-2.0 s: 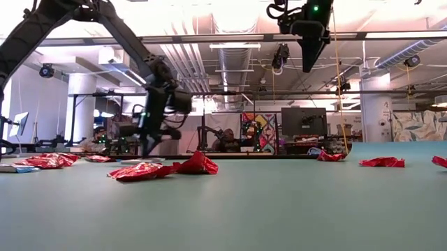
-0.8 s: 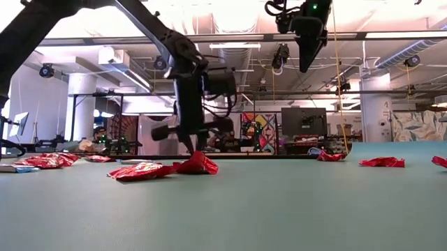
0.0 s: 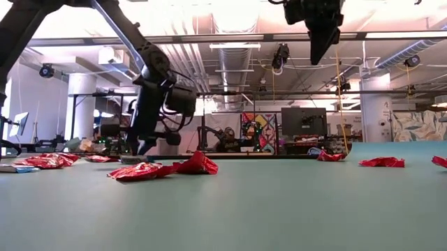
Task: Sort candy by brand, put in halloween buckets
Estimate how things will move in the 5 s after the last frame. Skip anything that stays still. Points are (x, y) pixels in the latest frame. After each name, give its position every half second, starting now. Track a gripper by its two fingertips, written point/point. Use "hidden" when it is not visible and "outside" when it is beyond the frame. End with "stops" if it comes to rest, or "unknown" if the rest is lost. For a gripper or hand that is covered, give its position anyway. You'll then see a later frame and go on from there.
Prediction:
blue and white candy bar: (136, 160) (189, 162) (242, 164) (285, 165) (286, 165) (278, 165) (270, 165) (272, 153) (312, 94) (344, 47) hidden
blue and white candy bar: hidden hidden hidden hidden (244, 165) (242, 165) (232, 165) (223, 165) (221, 165) stops
blue and white candy bar: (15, 168) (26, 168) (36, 168) (45, 168) (45, 168) (36, 168) (28, 168) (22, 169) stops
flat red candy packet: (142, 172) (156, 172) (171, 172) (182, 172) (182, 172) (173, 172) (159, 172) (147, 172) stops
crumpled red candy packet: (196, 165) (209, 165) (223, 165) (233, 165) (233, 165) (224, 165) (212, 165) (202, 165) stops
red and white candy packet: (47, 161) (58, 161) (69, 161) (78, 161) (78, 161) (72, 161) (63, 161) (57, 161) stops
robot's left gripper: (135, 164)/(135, 164) (195, 164)/(195, 164) (169, 164)/(169, 164) (210, 162)/(210, 162) (172, 159)/(172, 159) (141, 179)/(141, 179) (128, 177)/(128, 177) (131, 154)/(131, 154) (164, 133)/(164, 133) (194, 138)/(194, 138) (197, 138)/(197, 138)
robot's right gripper: (311, 70)/(312, 71) (287, 88)/(288, 89) (286, 104)/(287, 105) (298, 122)/(297, 123) (282, 140)/(286, 141) (269, 171)/(274, 171) (254, 195)/(260, 192) (261, 205)/(263, 203) (262, 154)/(264, 153) (382, 11)/(379, 25) outside

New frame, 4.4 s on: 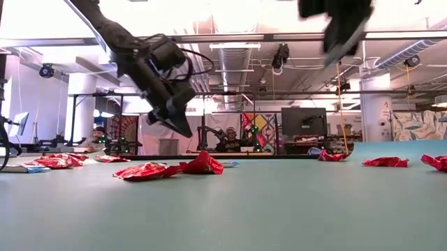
blue and white candy bar: (219, 165) (219, 165) (219, 165) (219, 165) (219, 165) (219, 165) (219, 165) (219, 165) (219, 165) (230, 165) (259, 165)
robot's left gripper: (190, 136)/(190, 136) (197, 139)/(197, 139) (194, 124)/(194, 124) (179, 113)/(179, 113) (158, 114)/(158, 114) (153, 108)/(153, 108) (124, 110)/(124, 110) (178, 66)/(178, 66) (193, 81)/(193, 81) (217, 147)/(217, 147) (264, 143)/(264, 143)
robot's right gripper: (339, 55)/(338, 63) outside outside outside outside outside outside outside outside/(336, 9) outside/(344, 14) (332, 19)/(322, 36)

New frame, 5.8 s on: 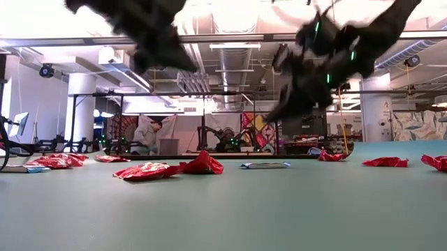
blue and white candy bar: (265, 165) (265, 166) (264, 166) (273, 138) (288, 91) hidden hidden hidden hidden hidden hidden
blue and white candy bar: (22, 169) (20, 169) (17, 169) (18, 169) (19, 169) (19, 169) (19, 169) (19, 169) (18, 169) (35, 168) (142, 166)
flat red candy packet: (147, 172) (143, 172) (139, 172) (140, 172) (141, 172) (141, 172) (141, 172) (141, 172) (141, 172) (149, 172) (191, 172)
crumpled red candy packet: (202, 165) (198, 165) (194, 165) (195, 165) (196, 165) (196, 165) (196, 165) (196, 165) (196, 165) (204, 165) (244, 165)
red and white candy packet: (57, 161) (55, 161) (53, 161) (54, 161) (55, 161) (55, 161) (55, 161) (55, 161) (56, 161) (65, 161) (98, 161)
robot's left gripper: (197, 70)/(197, 70) (155, 90)/(155, 90) (165, 77)/(165, 77) (165, 73)/(165, 73) (166, 80)/(166, 80) (181, 28)/(181, 28) (167, 16)/(168, 16) (62, 67)/(68, 66) (34, 130)/(36, 132) (2, 173)/(2, 173) (185, 136)/(185, 136)
robot's right gripper: (265, 129)/(262, 128) (255, 176)/(253, 174) (260, 201)/(258, 198) (256, 175)/(255, 173) (273, 92)/(270, 95) outside outside outside outside outside outside

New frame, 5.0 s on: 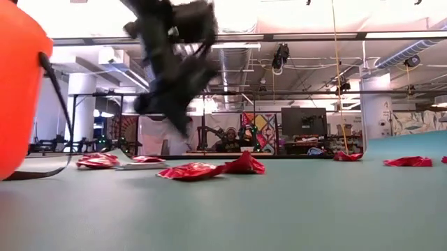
blue and white candy bar: (142, 166) (144, 166) (205, 166) (265, 165) (256, 166) (246, 166) (246, 166) (245, 166) (268, 129) (325, 39) hidden
flat red candy packet: (191, 172) (192, 172) (192, 172) (190, 172) (178, 172) (162, 172) stops
crumpled red candy packet: (244, 165) (244, 165) (244, 165) (242, 165) (230, 165) (217, 165) stops
red and white candy packet: (98, 161) (101, 161) (101, 161) (99, 161) (90, 162) (80, 162) stops
robot's left gripper: (185, 136)/(185, 136) (143, 148)/(143, 148) (232, 149)/(232, 149) (204, 169)/(204, 169) (160, 179)/(160, 179) (115, 171)/(115, 171) (100, 169)/(100, 169) (113, 155)/(113, 155) (160, 78)/(160, 78) (148, 56)/(148, 56) (148, 55)/(148, 55)
robot's right gripper: outside outside outside (321, 32)/(312, 41) (291, 104)/(286, 107) (250, 146)/(243, 148) (251, 178)/(238, 177) (257, 205)/(249, 203) (253, 136)/(245, 133) (328, 33)/(314, 38) outside

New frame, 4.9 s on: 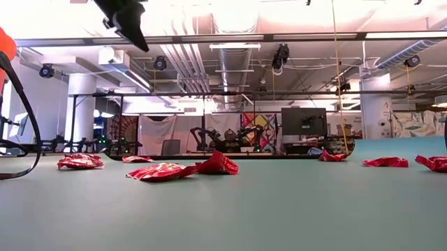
flat red candy packet: (162, 172) (162, 172) (162, 172) (162, 172) (163, 172) (170, 169) (181, 136) (188, 89) hidden hidden hidden
robot's left gripper: (148, 52)/(148, 52) (183, 32)/(183, 32) (207, 9)/(207, 9) (171, 72)/(165, 60) (158, 131)/(164, 122) (156, 184)/(162, 188) (163, 172)/(164, 172) (159, 21)/(160, 19) outside outside outside
robot's right gripper: outside outside outside outside outside outside outside outside/(443, 2) outside/(385, 16) outside outside

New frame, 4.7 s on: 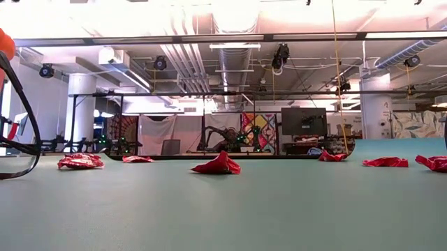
crumpled red candy packet: (218, 165) (216, 165) (215, 165) (212, 164) (181, 116) (137, 46) hidden hidden hidden hidden hidden
robot's left gripper: outside (135, 41)/(147, 5) (219, 142)/(236, 138) (207, 173)/(222, 177) (190, 155)/(191, 155) outside outside outside (76, 44)/(90, 31) (65, 142)/(100, 140) (51, 173)/(89, 170)

